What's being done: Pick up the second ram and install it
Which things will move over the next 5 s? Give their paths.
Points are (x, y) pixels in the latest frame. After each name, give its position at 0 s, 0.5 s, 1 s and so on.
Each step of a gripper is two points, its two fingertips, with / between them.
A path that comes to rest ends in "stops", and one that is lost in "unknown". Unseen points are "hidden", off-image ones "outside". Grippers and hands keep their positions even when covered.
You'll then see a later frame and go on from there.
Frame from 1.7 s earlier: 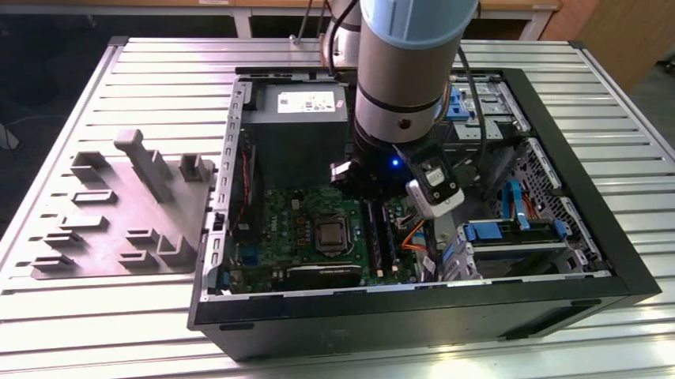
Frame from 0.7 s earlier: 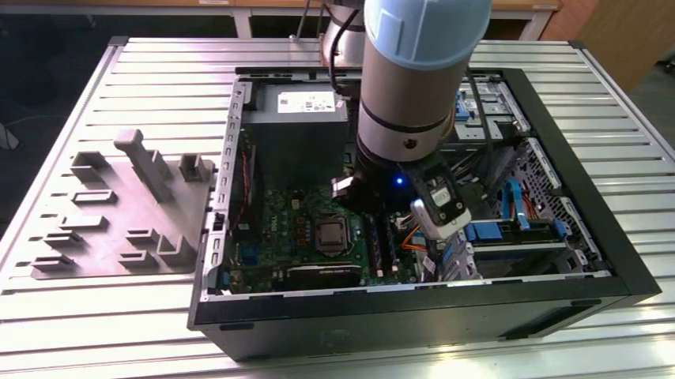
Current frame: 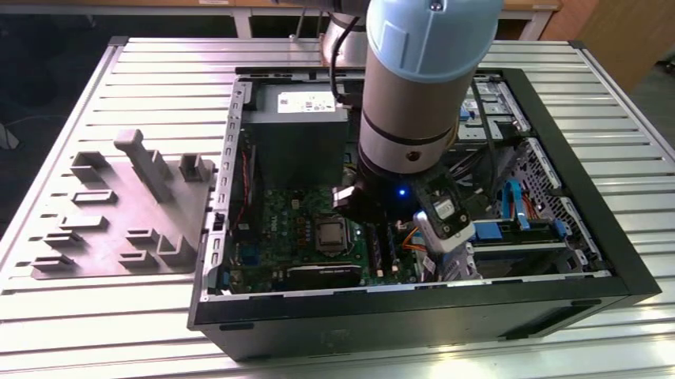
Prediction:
gripper: (379, 232)/(379, 232) (380, 235)/(380, 235) (381, 240)/(381, 240) (381, 244)/(381, 244) (381, 248)/(381, 248) (381, 250)/(381, 250) stops

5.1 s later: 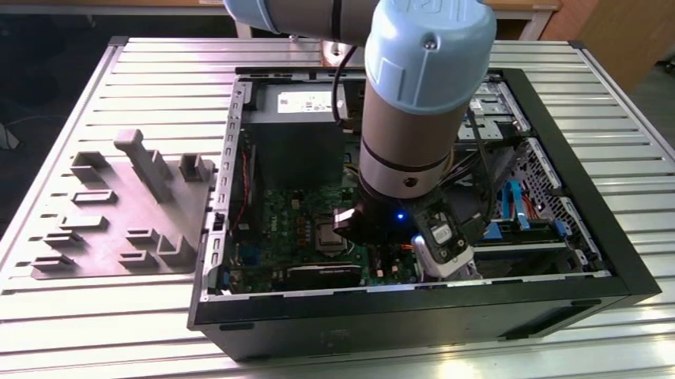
gripper: (380, 254)/(380, 254) (380, 254)/(380, 254) (380, 254)/(379, 254) (380, 254)/(379, 254) (380, 252)/(380, 252) (382, 247)/(382, 247) (383, 244)/(383, 244) (383, 243)/(383, 243) (381, 233)/(381, 233) (379, 222)/(379, 222) (378, 215)/(378, 215)

